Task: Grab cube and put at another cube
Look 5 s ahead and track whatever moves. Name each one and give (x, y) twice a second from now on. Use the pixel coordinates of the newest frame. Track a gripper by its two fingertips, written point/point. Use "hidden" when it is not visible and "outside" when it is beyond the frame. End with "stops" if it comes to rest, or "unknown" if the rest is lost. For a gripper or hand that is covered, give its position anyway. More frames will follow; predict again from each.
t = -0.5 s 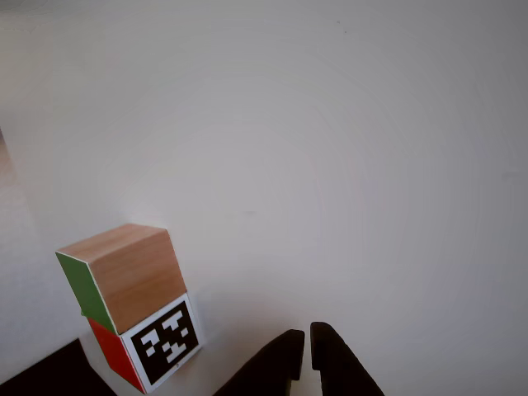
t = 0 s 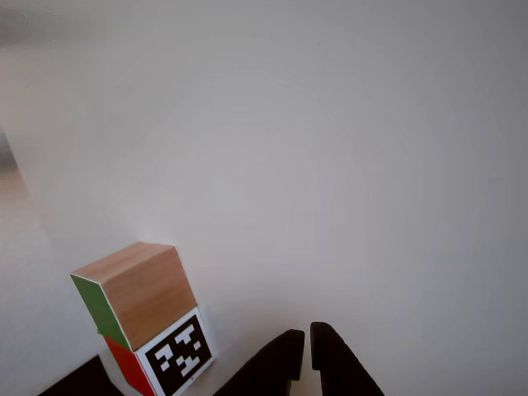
wooden block with green face: (139, 292) (178, 258) (217, 225) (228, 225) (197, 277) (176, 316) (195, 337) (223, 330) stops
black gripper: (299, 331)/(317, 323) (216, 331)/(317, 321) (133, 331)/(317, 319) (76, 334)/(318, 318) (58, 339)/(318, 318) (52, 340)/(318, 318) (100, 332)/(318, 318) (132, 328)/(318, 318) stops

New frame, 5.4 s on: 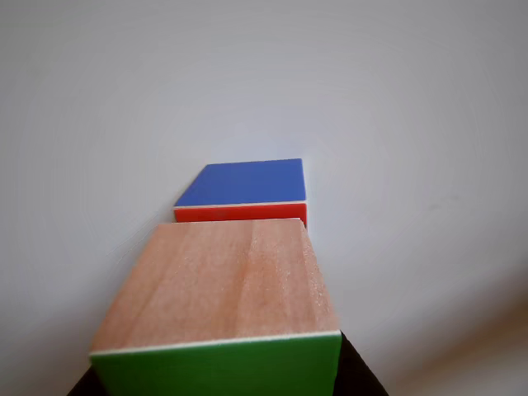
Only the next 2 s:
wooden block with green face: (223, 328) (220, 310) (215, 318) (209, 339) (205, 355)
black gripper: (132, 328)/(318, 318) (115, 323)/(318, 316) (162, 324)/(318, 317) (241, 329)/(317, 321) (299, 332)/(317, 323)

